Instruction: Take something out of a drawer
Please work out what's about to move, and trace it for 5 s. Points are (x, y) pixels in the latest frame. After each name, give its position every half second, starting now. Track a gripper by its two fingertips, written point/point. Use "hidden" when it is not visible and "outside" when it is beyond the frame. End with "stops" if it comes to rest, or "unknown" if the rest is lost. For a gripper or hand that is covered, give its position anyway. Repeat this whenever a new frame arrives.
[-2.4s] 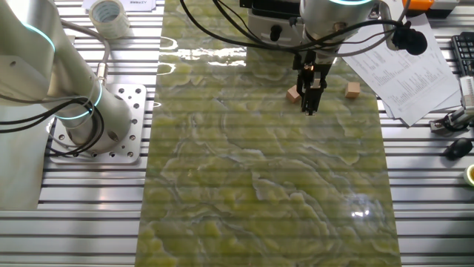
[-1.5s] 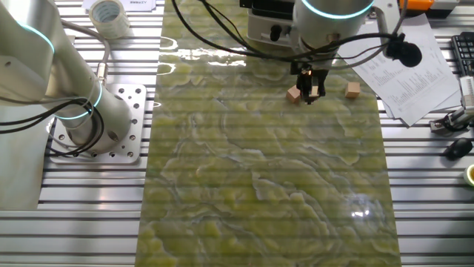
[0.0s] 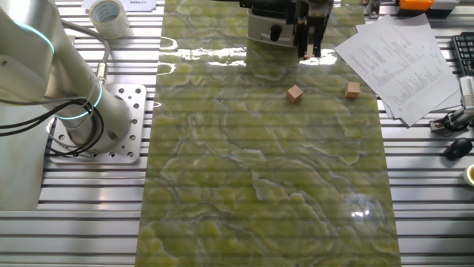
gripper: (302, 56)/(302, 56) (300, 51)/(300, 51) (300, 50)/(300, 50) (299, 50)/(299, 50) (300, 50)/(300, 50) (299, 50)/(299, 50) (300, 50)/(300, 50) (295, 41)/(295, 41) (284, 27)/(284, 27) (283, 27)/(283, 27) (281, 16)/(281, 23)

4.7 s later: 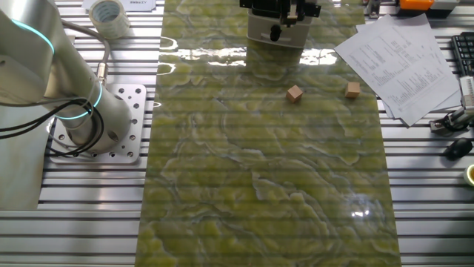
gripper: (285, 27)/(285, 27) (279, 14)/(278, 21) (279, 9)/(278, 22) (279, 8)/(277, 21) (278, 8)/(276, 22) (279, 9)/(276, 23) (279, 14)/(276, 28) (278, 15)/(275, 29) (277, 18)/(274, 32) (277, 18)/(275, 32) (278, 20)/(276, 36)

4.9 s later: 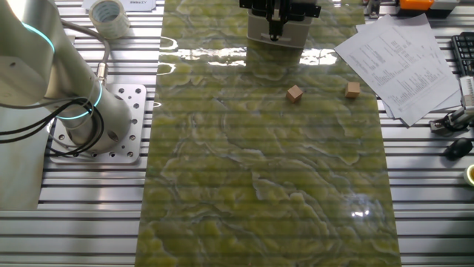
drawer with black handle: (281, 5) (281, 5) (281, 5) (280, 8) (280, 10) (279, 13) (279, 15) (278, 18) stops
gripper: (279, 20)/(276, 35) (280, 17)/(276, 37) (281, 20)/(278, 40) (281, 25)/(279, 39) (281, 27)/(279, 40) (281, 30)/(279, 43) (280, 34)/(278, 47) (278, 40)/(277, 53) (278, 42)/(277, 55) (277, 45)/(276, 58) (280, 31)/(278, 44)

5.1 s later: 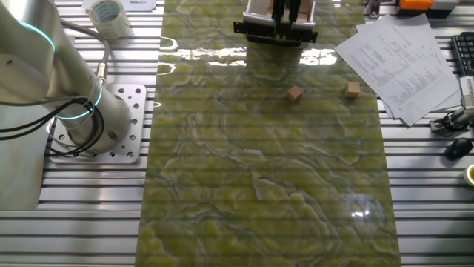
gripper: (281, 25)/(279, 38) (286, 13)/(283, 26) (287, 14)/(284, 27) (283, 5)/(283, 18) (283, 3)/(286, 15) (282, 3)/(289, 15) (282, 6)/(292, 16) (282, 12)/(293, 20) (280, 15)/(291, 24) (283, 17)/(288, 21) (281, 10)/(286, 14)

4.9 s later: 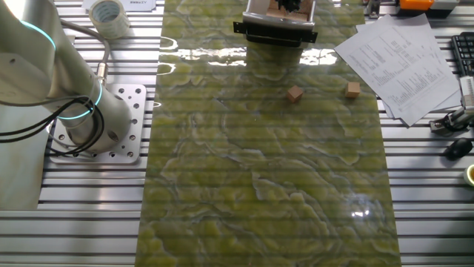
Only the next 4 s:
small wooden cube: (284, 10) (284, 12) (279, 31) (277, 52) (280, 69) (287, 73) (263, 116) (256, 127) (256, 127)
gripper: (281, 10)/(286, 14) (281, 13)/(285, 17) (276, 34)/(280, 39) (276, 57)/(279, 63) (280, 72)/(282, 78) (280, 73)/(282, 80) (279, 69)/(285, 83) (278, 57)/(284, 74) (278, 59)/(279, 60)

